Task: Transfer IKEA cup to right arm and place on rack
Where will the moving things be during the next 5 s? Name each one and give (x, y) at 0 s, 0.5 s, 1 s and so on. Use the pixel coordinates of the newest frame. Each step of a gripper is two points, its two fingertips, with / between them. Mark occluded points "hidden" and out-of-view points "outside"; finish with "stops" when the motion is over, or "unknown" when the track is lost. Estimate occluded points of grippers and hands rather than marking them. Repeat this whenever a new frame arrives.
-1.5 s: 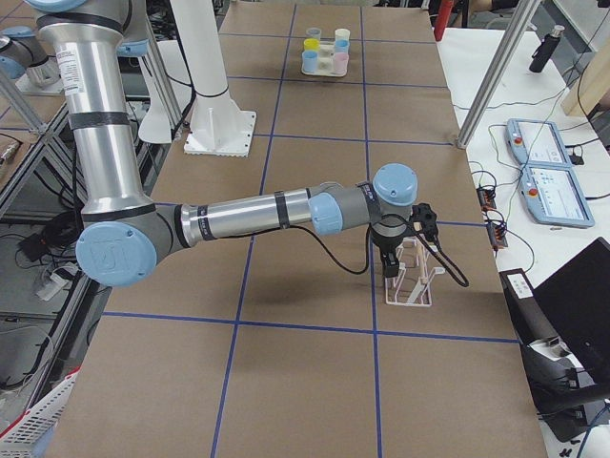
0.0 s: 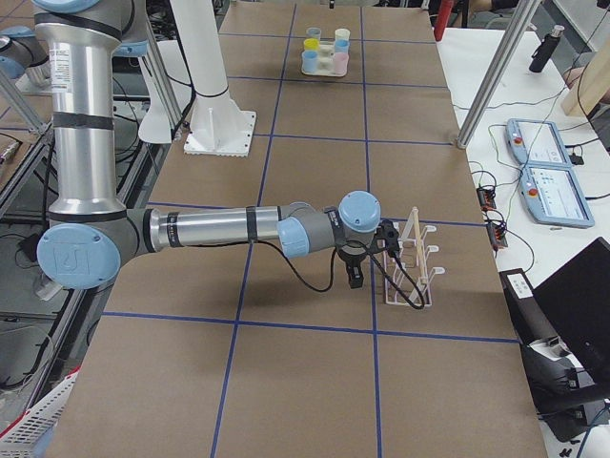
grey cup: (314, 36) (314, 36) (314, 36) (314, 36) (314, 36) (317, 31) (323, 23) (329, 16) (333, 26) (338, 35) (342, 36)
robot's left gripper: (331, 5)/(330, 11) (324, 10)/(323, 17) (314, 19)/(312, 26) (311, 23)/(308, 29) (313, 25)/(310, 31) (314, 28)/(312, 33) (315, 26)/(315, 26) (327, 9)/(327, 9) (341, 2)/(342, 2) (339, 25)/(339, 25) (335, 37)/(336, 37)
robot's right gripper: (345, 251)/(352, 281) (341, 254)/(348, 283) (337, 253)/(345, 282) (336, 253)/(344, 281) (336, 253)/(343, 281) (335, 253)/(342, 281) (336, 251)/(344, 279) (351, 229)/(359, 256) (371, 182)/(374, 207) (369, 128)/(366, 153) (357, 79)/(351, 105)

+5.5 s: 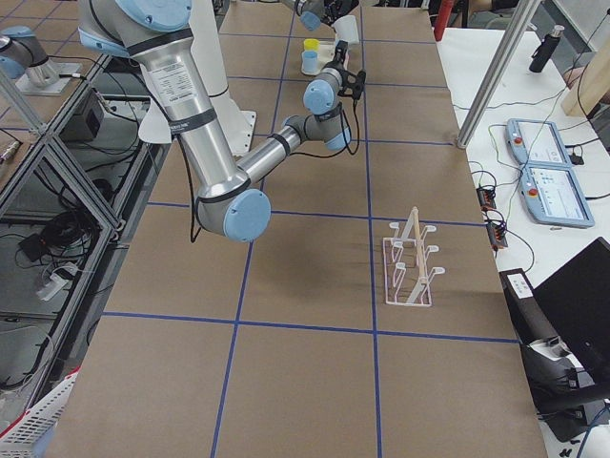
grey cup: (347, 30) (338, 23) (329, 17) (324, 14) (321, 15) (319, 16) (320, 16) (323, 17) (336, 33) (376, 89) hidden
robot's left gripper: (337, 32)/(338, 31) (323, 20)/(324, 20) (318, 17)/(319, 17) (313, 19)/(313, 18) (310, 19)/(311, 18) (308, 21)/(309, 20) (309, 20)/(310, 20) (308, 22)/(323, 12) (318, 28)/(336, 7) (332, 49)/(345, 28) (335, 63)/(347, 45)
robot's right gripper: (345, 48)/(339, 75) (337, 18)/(332, 45) (336, 12)/(330, 39) (335, 10)/(329, 37) (333, 11)/(327, 37) (332, 11)/(327, 36) (330, 15)/(326, 33) (332, 15)/(328, 32) (347, 38)/(344, 55) (387, 93)/(386, 112) (417, 147)/(418, 166)

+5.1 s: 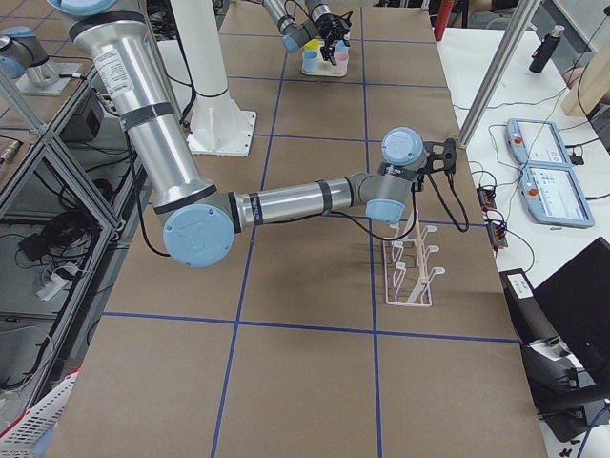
grey cup: hidden hidden hidden (379, 215) (382, 216) (385, 218) (386, 222) (387, 227) (388, 230) stops
robot's left gripper: (335, 64)/(347, 46) (335, 65)/(347, 48) (335, 67)/(347, 50) (335, 68)/(347, 51) (335, 68)/(347, 52) (335, 69)/(347, 52) (335, 69)/(347, 53) (335, 69)/(347, 53) (335, 69)/(348, 52) (335, 62)/(346, 47) (333, 42)/(341, 35)
robot's right gripper: (420, 157)/(420, 177) (423, 178)/(422, 198) (414, 183)/(417, 202) (393, 196)/(399, 213) (385, 206)/(391, 223) (393, 203)/(399, 219) (397, 209)/(403, 226) (396, 215)/(402, 231) (395, 218)/(401, 235) (394, 209)/(403, 233) (390, 186)/(395, 210)

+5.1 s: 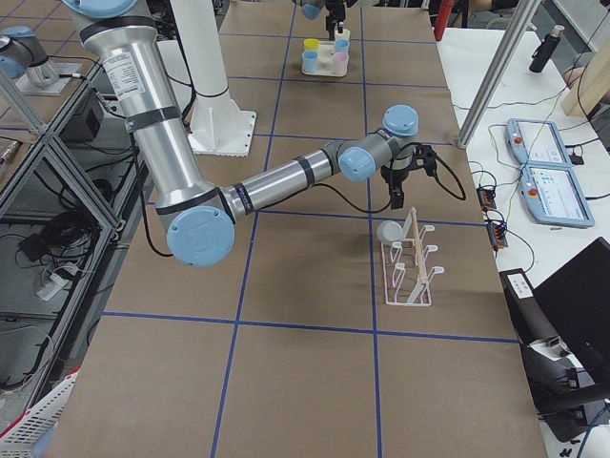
yellow cup: (311, 48) (311, 48) (311, 48) (311, 48) (311, 48) (311, 48) (314, 42) (317, 37) (322, 33) (333, 36) (338, 41)
robot's left gripper: (330, 39)/(337, 34) (322, 35)/(325, 34) (324, 32)/(327, 34) (323, 28)/(324, 34) (314, 32)/(314, 39) (311, 37)/(310, 44) (309, 43)/(309, 47) (314, 38)/(314, 38) (320, 27)/(320, 27) (334, 26)/(334, 26) (333, 50)/(334, 50)
robot's right gripper: (387, 182)/(393, 206) (382, 178)/(387, 201) (381, 177)/(386, 201) (379, 176)/(384, 199) (378, 175)/(383, 198) (377, 174)/(381, 197) (375, 176)/(380, 199) (375, 177)/(380, 199) (378, 164)/(382, 186) (376, 131)/(376, 155) (370, 94)/(365, 121)

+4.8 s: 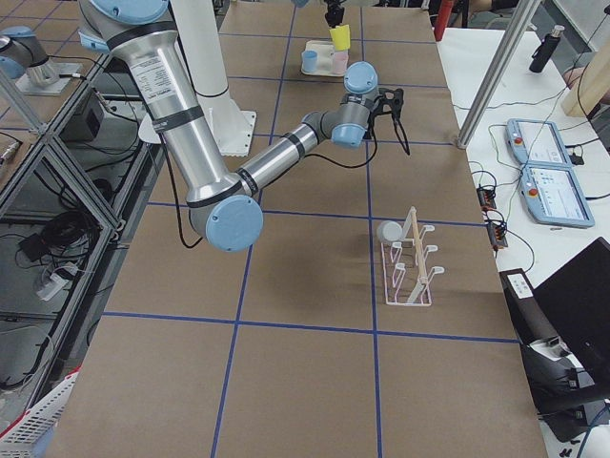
yellow cup: (340, 38) (332, 47) (323, 51) (311, 44) (304, 40) (302, 42) (302, 43) (301, 44) (314, 62) (338, 94) (362, 127)
robot's left gripper: (336, 40)/(336, 40) (323, 62)/(323, 61) (315, 59)/(315, 58) (299, 52)/(300, 51) (297, 50)/(297, 49) (295, 52)/(296, 51) (294, 53)/(295, 52) (294, 54)/(295, 53) (294, 55)/(296, 53) (301, 60)/(316, 39) (326, 64)/(338, 44)
robot's right gripper: (372, 104)/(368, 130) (363, 77)/(357, 105) (342, 62)/(338, 90) (322, 50)/(320, 78) (307, 44)/(306, 70) (304, 41)/(303, 66) (304, 40)/(302, 66) (303, 41)/(302, 64) (303, 43)/(302, 61) (315, 51)/(314, 70) (351, 101)/(352, 122)

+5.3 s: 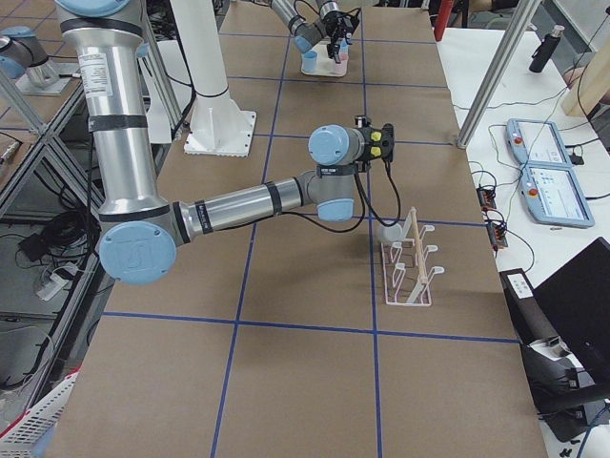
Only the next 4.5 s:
yellow cup: (375, 144) (389, 197) (389, 224) (390, 239) (395, 247) (395, 250) (394, 252) (393, 254) stops
robot's left gripper: (338, 62)/(348, 45) (354, 59)/(362, 46) (362, 48)/(369, 40) (360, 49)/(367, 42) (360, 49)/(367, 43) (360, 49)/(367, 43) (360, 49)/(367, 42) (361, 49)/(368, 42) (362, 44)/(369, 37) (355, 39)/(359, 35)
robot's right gripper: (370, 130)/(370, 152) (384, 182)/(385, 204) (386, 212)/(389, 234) (386, 229)/(388, 250) (395, 231)/(398, 252) (395, 234)/(398, 255) (393, 237)/(396, 257) (394, 236)/(397, 256) (397, 226)/(402, 252) (399, 221)/(405, 248)

